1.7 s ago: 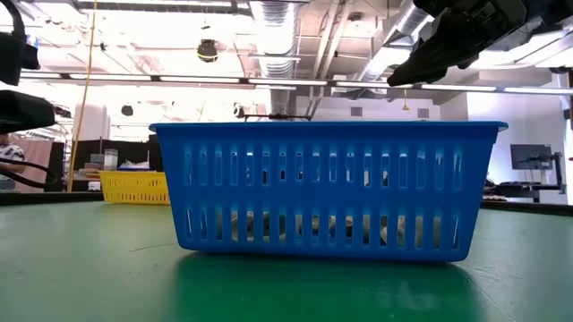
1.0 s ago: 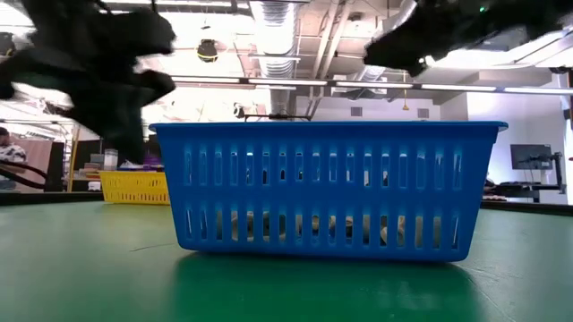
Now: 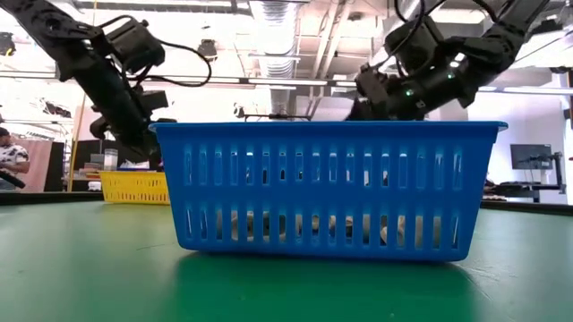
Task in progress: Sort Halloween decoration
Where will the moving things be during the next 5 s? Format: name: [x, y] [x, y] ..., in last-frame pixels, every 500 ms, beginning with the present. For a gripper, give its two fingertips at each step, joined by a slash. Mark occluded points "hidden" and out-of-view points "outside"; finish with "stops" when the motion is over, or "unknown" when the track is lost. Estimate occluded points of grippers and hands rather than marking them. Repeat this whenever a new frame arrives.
robot's left gripper: [160, 161]/[160, 161] [161, 153]/[171, 154] [183, 128]/[191, 122] [187, 119]/[195, 112] stops
robot's right gripper: [326, 137]/[330, 145] [365, 177]/[373, 179] [422, 194]/[436, 194] [418, 207]/[434, 206] [423, 219]/[438, 217] [428, 208]/[443, 206] [429, 211]/[445, 208] [425, 214]/[438, 212] [415, 189]/[424, 190] outside outside

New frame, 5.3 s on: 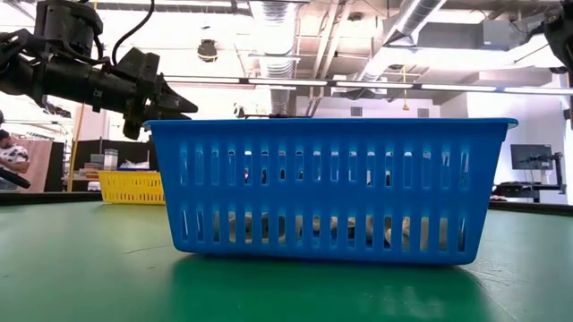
robot's left gripper: [191, 118]/[197, 109] [196, 106]/[199, 95] [196, 106]/[199, 95] [196, 106]/[199, 95] [195, 100]/[197, 90] [194, 97]/[196, 86] [188, 76]/[188, 62] [176, 66]/[175, 52] [171, 59]/[169, 44] [199, 56]/[196, 40] [334, 117]/[332, 105]
robot's right gripper: outside [417, 109]/[425, 130] [326, 166]/[339, 172] [315, 195]/[326, 195] [317, 206]/[319, 206] [279, 173]/[279, 173] [203, 124]/[203, 124] [164, 146]/[166, 147] [180, 133]/[190, 140] [319, 34]/[325, 37] [446, 41]/[451, 47]

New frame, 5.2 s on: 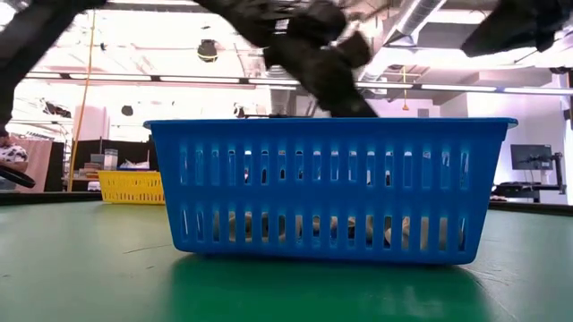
robot's left gripper: [378, 131]/[377, 124] [438, 161]/[441, 161] [391, 116]/[395, 116] [295, 51]/[297, 44] [238, 47]/[240, 38] [202, 42]/[200, 30] [174, 28]/[170, 16] [173, 24]/[167, 11] [172, 21]/[164, 5] [173, 25]/[168, 11] [176, 38]/[171, 25]
robot's right gripper: [462, 45]/[466, 52] [478, 70]/[480, 76] [483, 118]/[489, 121] [444, 158]/[448, 160] [439, 193]/[446, 191] [436, 214]/[442, 213] [408, 178]/[410, 181] [345, 73]/[341, 87] [312, 127]/[311, 141] [330, 71]/[324, 93] [374, 65]/[365, 76]

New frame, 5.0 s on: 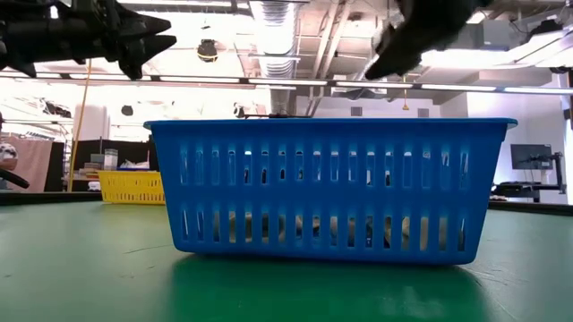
robot's left gripper: [176, 38]/[171, 25] [189, 75]/[187, 61] [180, 65]/[173, 51] [162, 69]/[155, 56] [158, 93]/[154, 82] [157, 100]/[156, 92] stops
robot's right gripper: [374, 65]/[365, 76] [401, 92]/[396, 97] [419, 116]/[416, 122] [429, 123]/[427, 128] [434, 117]/[433, 122] stops

